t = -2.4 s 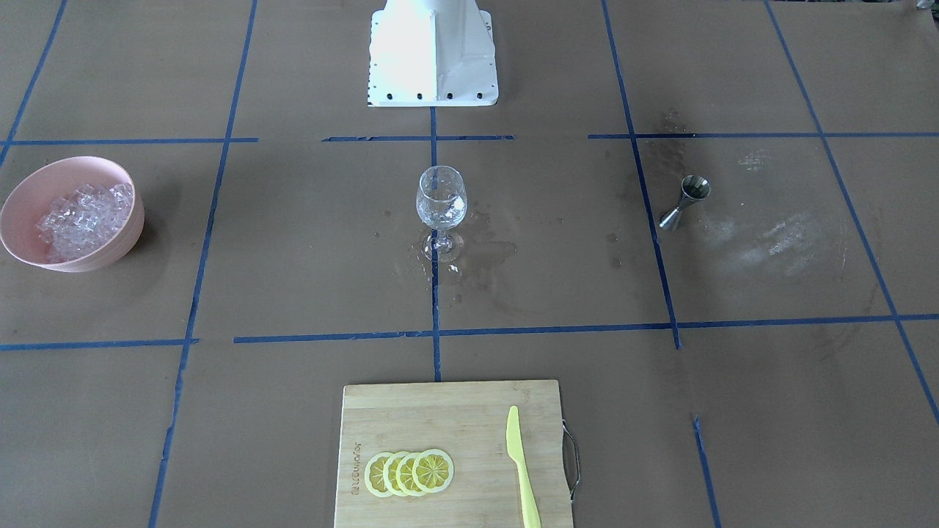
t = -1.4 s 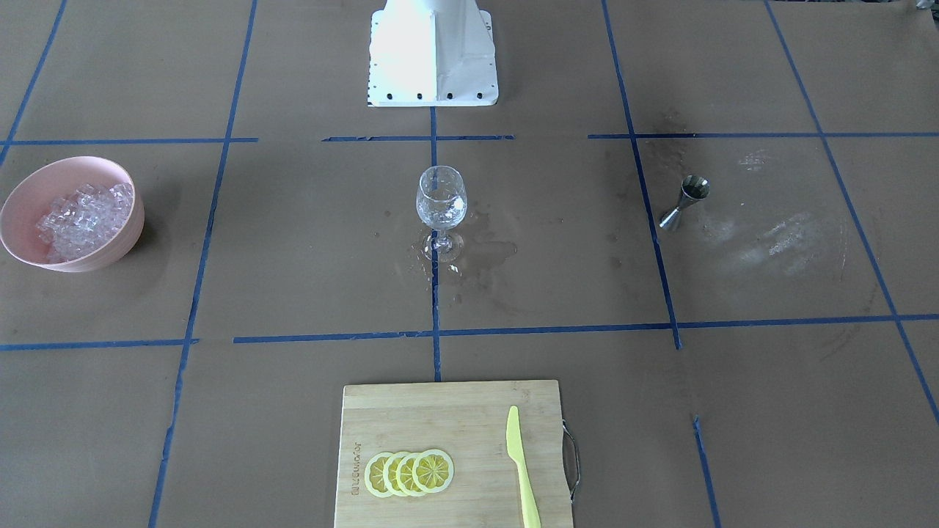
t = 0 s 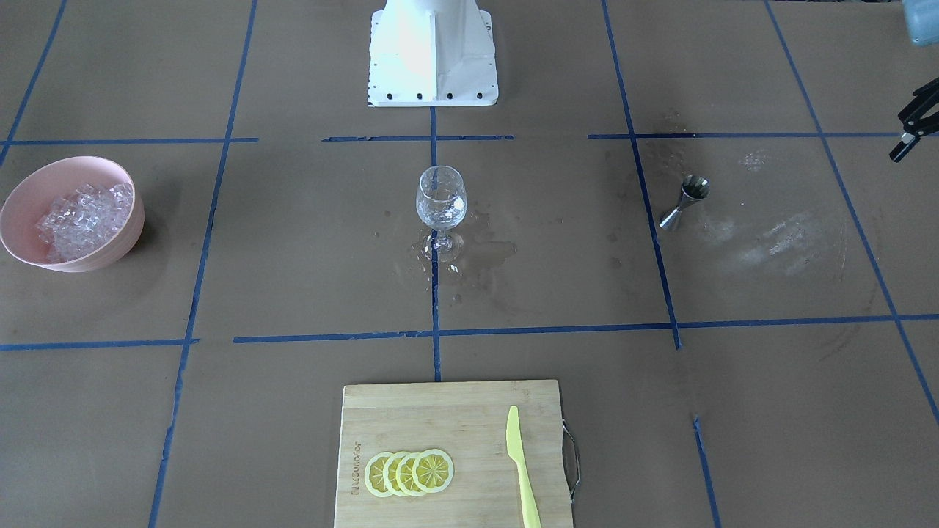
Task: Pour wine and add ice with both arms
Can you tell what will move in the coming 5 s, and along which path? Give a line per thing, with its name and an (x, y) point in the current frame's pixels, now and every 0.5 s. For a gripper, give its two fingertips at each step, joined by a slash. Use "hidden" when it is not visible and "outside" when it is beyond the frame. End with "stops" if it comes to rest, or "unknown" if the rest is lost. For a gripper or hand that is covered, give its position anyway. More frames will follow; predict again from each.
robot's left gripper: outside/(898, 160) (937, 175)/(875, 146) (877, 153)/(823, 124) (842, 166)/(791, 146) (799, 173)/(750, 160) (751, 169)/(705, 160) (736, 164)/(688, 157) (716, 165)/(668, 158) (715, 180)/(667, 176) (701, 188)/(654, 185) (701, 193)/(655, 191)

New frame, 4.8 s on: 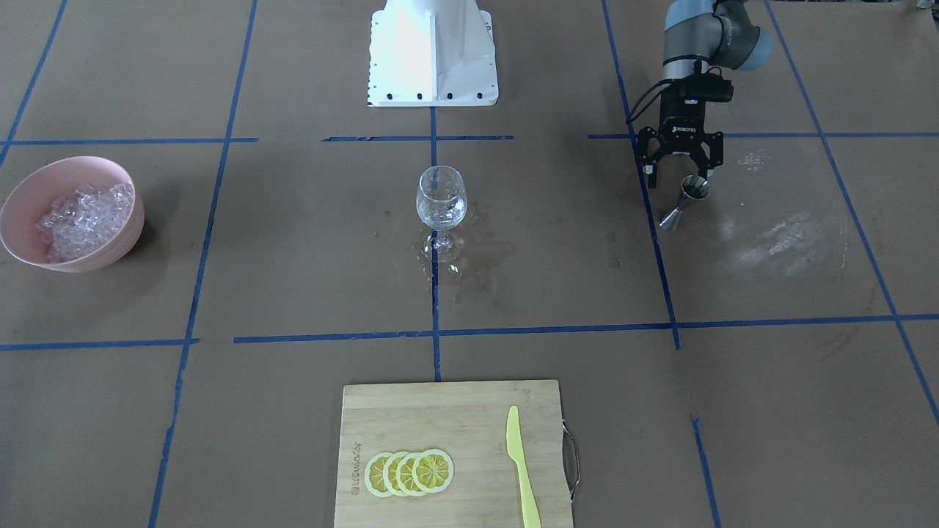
steel jigger: (684, 202) (684, 202) (684, 202) (685, 202) (686, 202) (687, 203) (693, 205) (684, 208) (633, 201) (564, 188) (538, 188)
robot's left gripper: (700, 191)/(654, 188) (703, 197)/(657, 195) (707, 207)/(661, 206) (702, 213)/(665, 212) (695, 216)/(673, 216) (693, 218)/(676, 218) (692, 220)/(681, 220) (695, 229)/(683, 229) (646, 227)/(633, 226) (559, 210)/(545, 208) (515, 205)/(503, 203)

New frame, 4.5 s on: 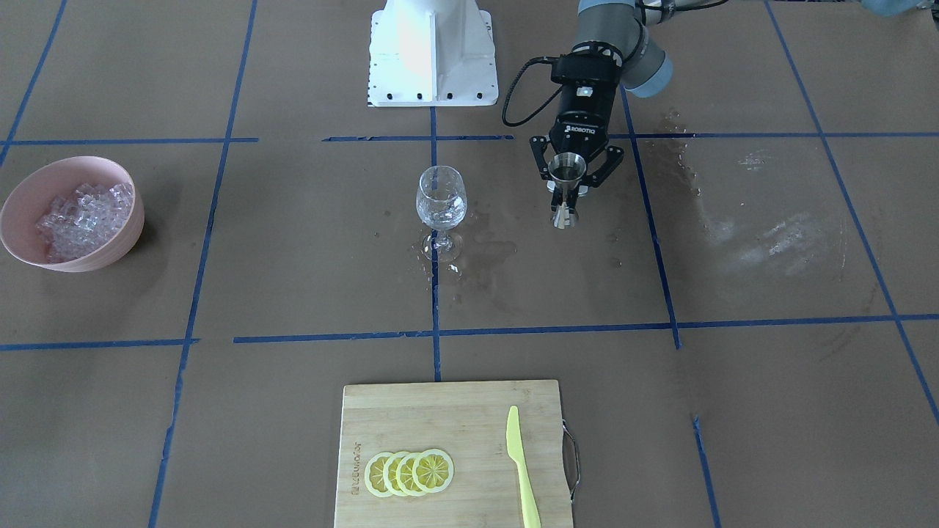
steel jigger: (565, 188) (539, 188) (513, 189) (494, 189) (493, 189) (492, 189) (490, 189) (489, 188) (485, 171) (522, 179) (566, 191)
robot's left gripper: (560, 210)/(546, 208) (515, 205)/(504, 203) (498, 207)/(489, 205) (498, 210)/(491, 209) (496, 209)/(491, 210) (492, 208)/(490, 210) (491, 207)/(491, 209) (485, 206)/(488, 209) (486, 192)/(485, 196) (500, 201)/(490, 199) (567, 218)/(554, 215)
robot's right gripper: (3, 259)/outside (5, 265)/outside (5, 265)/outside (4, 266)/outside (4, 266)/outside (5, 265)/outside (5, 265)/outside (5, 264)/outside (7, 263)/outside (7, 252)/outside (21, 253)/outside

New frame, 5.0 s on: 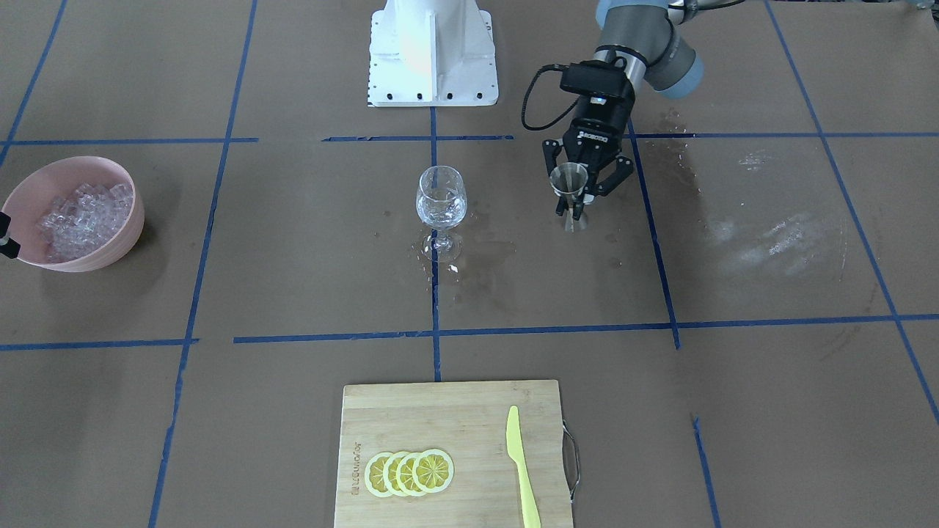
steel jigger: (569, 192) (622, 194) (674, 195) (726, 197) (719, 197) (712, 197) (707, 196) stops
robot's left gripper: (573, 219)/(560, 215) (665, 219)/(653, 216) (721, 219)/(710, 218) (722, 215)/(711, 214) (711, 215)/(701, 214) (707, 215)/(696, 214) (704, 214)/(693, 212) (702, 213)/(690, 211) (709, 211)/(680, 207) (704, 204)/(670, 198) (717, 200)/(680, 193)

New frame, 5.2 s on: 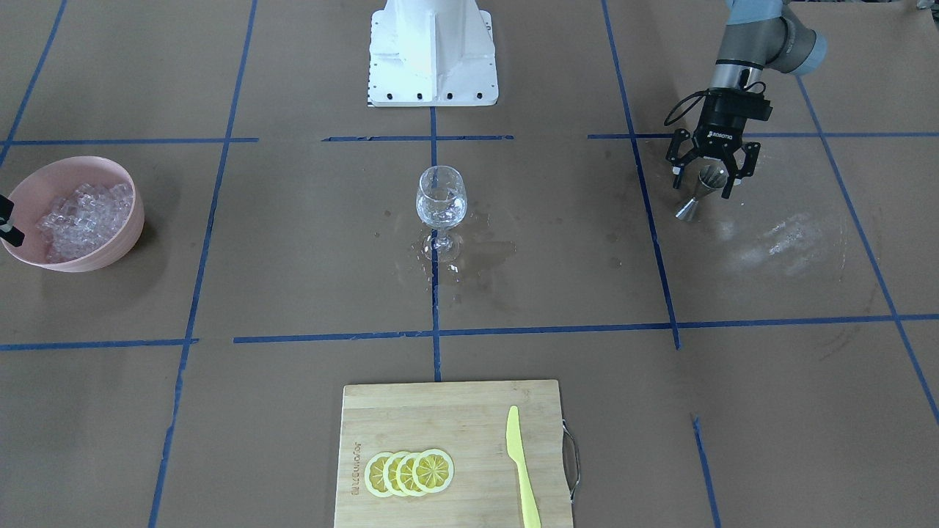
clear ice cube: (85, 214) (85, 214) (85, 214) (85, 214) (85, 214) (85, 214) (85, 214) (85, 214) (83, 214) (83, 214) (198, 200)
robot's left gripper: (721, 198)/(678, 190) (733, 191)/(686, 181) (767, 176)/(719, 164) (795, 179)/(746, 165) (844, 187)/(791, 169) (889, 192)/(834, 176) (894, 190)/(838, 174) stops
robot's right gripper: (27, 243)/outside (27, 241)/outside (27, 238)/outside (31, 231)/outside (73, 214)/(20, 233) (103, 208)/(53, 223) (115, 205)/(65, 219) (110, 213)/(74, 223) (106, 216)/(84, 223) (100, 213)/(86, 217) (101, 208)/(87, 214)

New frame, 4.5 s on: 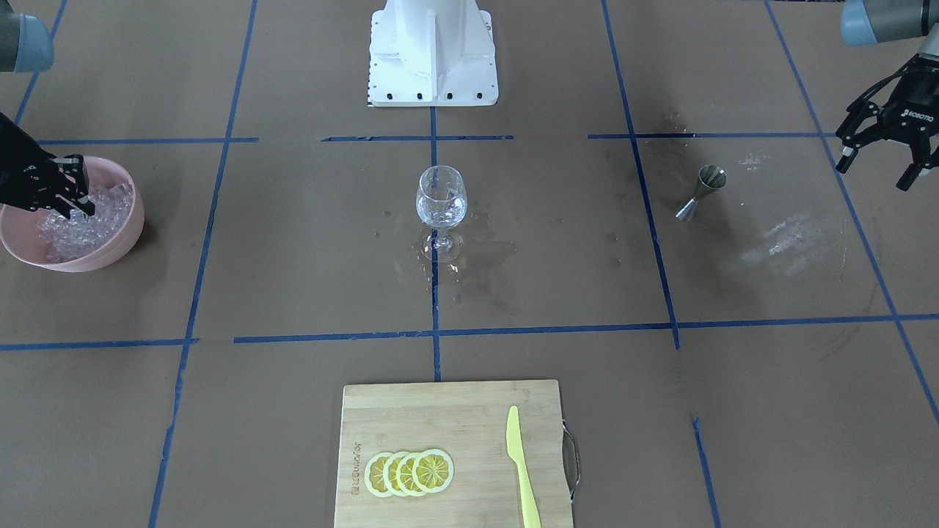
clear ice cube: (81, 214) (196, 201) (311, 187) (399, 176) (421, 173) (435, 176) (438, 192) (440, 205) stops
robot's left gripper: (898, 188)/(842, 172) (898, 187)/(842, 171) (899, 189)/(843, 171) (902, 188)/(848, 173) (917, 191)/(863, 179) (921, 191)/(866, 180) (921, 192)/(867, 181) (933, 198)/(874, 190) outside outside outside
robot's right gripper: (100, 213)/(87, 217) (100, 208)/(86, 213) (278, 201)/(264, 206) (433, 174)/(418, 178) (448, 176)/(433, 180) (450, 167)/(435, 171) (458, 164)/(414, 173) (342, 203)/(284, 216) (137, 273)/(69, 291) outside outside

